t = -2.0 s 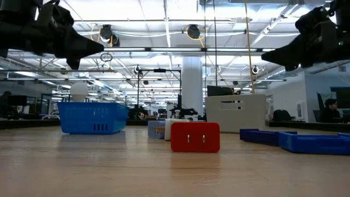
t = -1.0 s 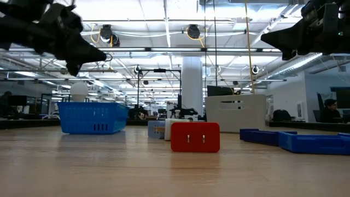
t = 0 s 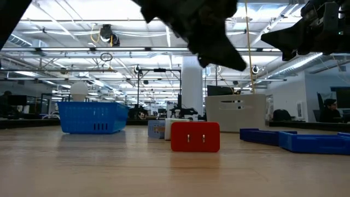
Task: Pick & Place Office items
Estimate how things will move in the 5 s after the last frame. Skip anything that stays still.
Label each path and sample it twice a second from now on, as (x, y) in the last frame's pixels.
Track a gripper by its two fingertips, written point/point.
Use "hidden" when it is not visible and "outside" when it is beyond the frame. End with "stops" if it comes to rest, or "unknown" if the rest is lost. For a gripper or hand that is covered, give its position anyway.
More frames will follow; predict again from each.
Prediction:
dark blue plastic tray: (268, 137) (268, 137) (268, 137) (268, 137) (266, 137) (266, 136) (257, 78) (212, 13) hidden (111, 4) (106, 24)
robot's left gripper: (246, 69)/(246, 68) (282, 89)/(283, 85) (261, 113)/(253, 114) (273, 122)/(256, 128) (272, 136)/(259, 139) (267, 137)/(260, 138) (260, 84)/(254, 83) (213, 18)/(204, 10) outside (121, 7)/(110, 0) (106, 33)/(101, 29)

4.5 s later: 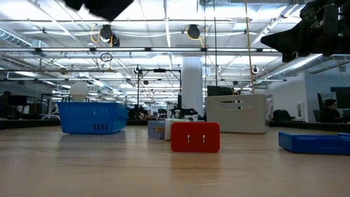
dark blue plastic tray: (111, 4) (106, 24) (101, 43) (100, 47) (106, 36) (106, 41) (107, 76) (106, 95) (103, 102) (101, 110) hidden
robot's left gripper: (121, 7)/(110, 0) (106, 33)/(101, 29) (101, 48)/(98, 46) (102, 47)/(98, 45) (107, 38)/(105, 34) (106, 42)/(105, 38) (109, 77)/(109, 75) (106, 105)/(107, 106) (104, 115)/(105, 117) (103, 115)/(104, 118) (106, 109)/(105, 110)

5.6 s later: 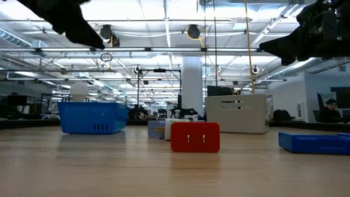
robot's left gripper: (107, 48)/(104, 43) (101, 21)/(101, 21) (90, 27)/(90, 27) (90, 47)/(90, 47) (90, 57)/(89, 57) (90, 59)/(90, 59) stops
robot's right gripper: (266, 50)/(266, 51) (266, 50)/(266, 51) (266, 51)/(266, 51) (266, 51)/(266, 52) (266, 51)/(266, 52) (266, 53)/(266, 53) (267, 52)/(267, 52) (250, 43)/(250, 43) (220, 62)/(219, 62) (191, 78)/(188, 78) (181, 103)/(172, 97)

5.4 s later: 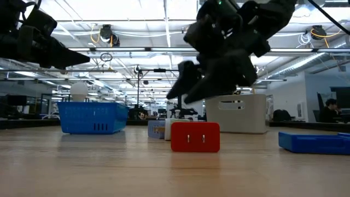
pale blue charger: (160, 130) (159, 130) (159, 130) (159, 130) (161, 118) (186, 63) (240, 23) (262, 28) (255, 45) (242, 74) (239, 99)
robot's right gripper: (183, 103)/(168, 99) (174, 129)/(159, 121) (175, 129)/(160, 124) (173, 136)/(160, 132) (170, 129)/(161, 128) (186, 63)/(178, 68) (253, 19)/(243, 28) (277, 29)/(266, 38) (262, 43)/(258, 50) (246, 89)/(247, 89) (245, 114)/(247, 112)

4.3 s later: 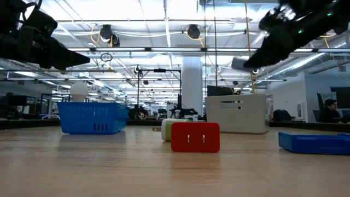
pale blue charger: (243, 64) (240, 89) (238, 108) hidden hidden hidden hidden hidden hidden hidden hidden
robot's right gripper: (249, 66)/(249, 68) (244, 108)/(246, 107) (244, 116)/(246, 113) (240, 80)/(242, 82) (266, 22)/(265, 23) (273, 44)/(273, 44) (273, 65)/(273, 65) (273, 67)/(273, 67) (273, 67)/(273, 67) (272, 61)/(272, 61) (267, 61)/(267, 61)

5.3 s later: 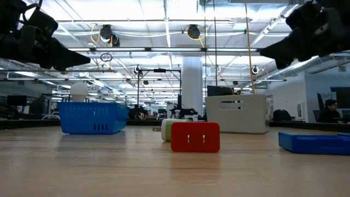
bright blue plastic tray: (319, 143) (319, 143) (319, 143) (319, 143) (319, 143) (316, 143) (306, 141) (285, 133) (249, 97) (211, 55) (195, 47)
robot's left gripper: (90, 62)/(90, 62) (90, 62)/(90, 62) (90, 62)/(90, 62) (90, 62)/(90, 62) (90, 62)/(90, 62) (90, 62)/(90, 62) (90, 62)/(90, 62) (90, 62)/(90, 62) (91, 47)/(91, 47) (107, 40)/(106, 39) (142, 24)/(138, 18)
robot's right gripper: (266, 54)/(266, 54) (288, 63)/(288, 63) outside/(349, 118) outside/(314, 141) outside/(317, 150) (343, 188)/(293, 168) outside/(315, 178) (328, 190)/(309, 177) (255, 97)/(247, 96) (210, 60)/(209, 59) (199, 52)/(199, 51)

